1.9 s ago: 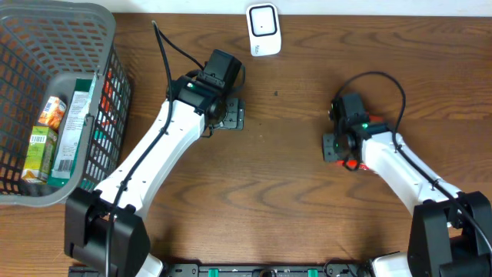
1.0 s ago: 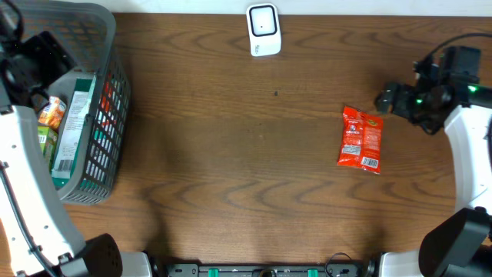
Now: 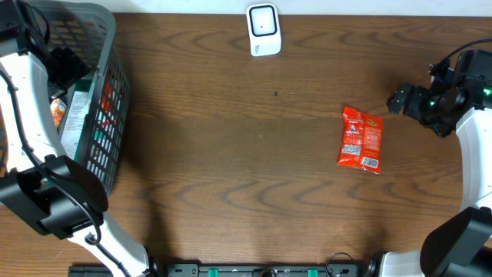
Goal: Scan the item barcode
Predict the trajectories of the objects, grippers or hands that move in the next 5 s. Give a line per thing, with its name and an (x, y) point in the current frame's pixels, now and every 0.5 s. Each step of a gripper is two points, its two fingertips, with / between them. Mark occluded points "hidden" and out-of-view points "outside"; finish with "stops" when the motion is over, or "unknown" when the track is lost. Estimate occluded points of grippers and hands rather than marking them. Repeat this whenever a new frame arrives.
red stick sachet: (106, 99) (106, 99) (106, 99) (106, 99) (106, 99) (106, 99) (106, 99) (107, 89) (110, 65) (165, 70) (272, 114)
robot's left gripper: (50, 80)/(78, 58) (65, 71)/(95, 53) (68, 77)/(100, 63) (83, 79)/(104, 74) (94, 87)/(111, 83) (95, 86)/(110, 83) (100, 87)/(106, 86) (98, 79)/(100, 79) (49, 10)/(51, 9) (186, 51)/(187, 51) (298, 109)/(299, 109)

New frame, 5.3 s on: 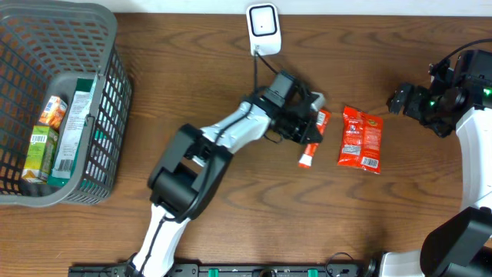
red stick sachet: (314, 138) (322, 145) (323, 148) (322, 150) (331, 155) stops
robot's left gripper: (329, 133)/(329, 133) (337, 140)/(338, 141) (327, 131)/(342, 141) (319, 138)/(321, 139) (332, 150)/(335, 152) (310, 136)/(314, 138) (148, 13)/(172, 11) (17, 71)/(42, 51) (51, 86)/(71, 66) (67, 101)/(87, 80) (76, 100)/(95, 80)

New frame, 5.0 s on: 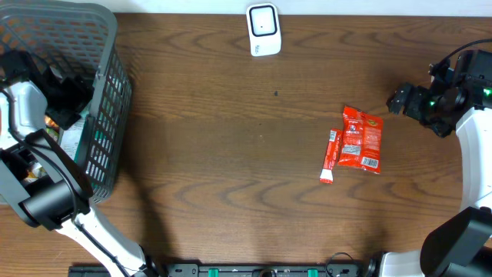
light teal packet: (95, 92) (95, 92) (99, 89) (104, 85) (108, 82) (108, 81) (105, 78) (97, 70) (120, 76) (254, 119) (298, 135)
green and yellow carton: (39, 155) (39, 155) (43, 152) (46, 149) (49, 146) (50, 146) (50, 145) (50, 145) hidden (50, 145) (50, 145)
small orange pack: (52, 112) (52, 112) (56, 110) (59, 107) (62, 105) (62, 105) (62, 105) hidden hidden (62, 105) (62, 105)
grey plastic basket: (60, 104) (60, 104) (62, 101) (65, 98) (67, 95) stops
long green and white package: (73, 132) (73, 132) (77, 129) (81, 126) (85, 123) stops
robot's left gripper: (76, 100)/(95, 80) (87, 94)/(100, 80) (98, 84)/(104, 77) (104, 88)/(110, 81) (108, 78)/(111, 74) (110, 76)/(111, 75) (97, 66)/(98, 65) (52, 34)/(53, 33) (114, 74)/(116, 73) (251, 114)/(253, 114) (297, 132)/(299, 132)

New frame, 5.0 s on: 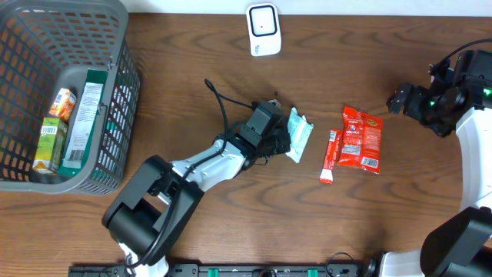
robot's left gripper: (297, 132)/(299, 132) (292, 129)/(310, 130) (286, 124)/(292, 125) (293, 136)/(299, 138) (292, 137)/(302, 140) (274, 121)/(284, 123) (285, 128)/(294, 130) (292, 129)/(300, 132) (290, 133)/(298, 137) (182, 41)/(205, 41) (7, 83)/(47, 64)

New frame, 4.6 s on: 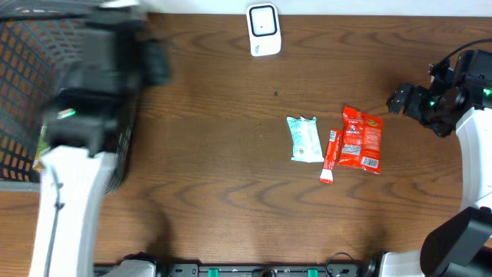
green and yellow carton: (50, 145) (50, 145) (50, 145) (50, 145) (50, 145) (50, 145) (53, 144) (49, 141) (30, 121) (40, 83) (148, 91)
robot's left gripper: (129, 33)/(160, 29) outside/(38, 78) (18, 121)/(55, 110) (26, 125)/(61, 120) (24, 127)/(57, 121) (36, 127)/(59, 123) (43, 133)/(63, 129) (46, 132)/(57, 130) (4, 98)/(17, 94) (5, 45)/(21, 39) (177, 75)/(190, 74)

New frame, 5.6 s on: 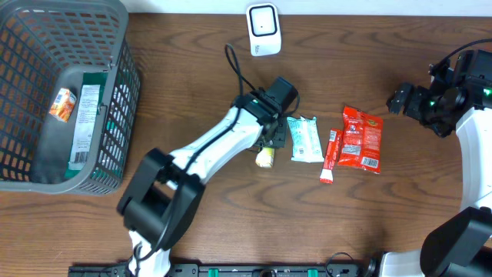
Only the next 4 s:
robot's left gripper: (276, 131)/(285, 132) (272, 132)/(293, 134) (262, 91)/(285, 94) (62, 26)/(94, 17) (18, 61)/(50, 54) (44, 79)/(73, 75) (43, 75)/(72, 72) (54, 84)/(73, 82) (58, 85)/(69, 83)

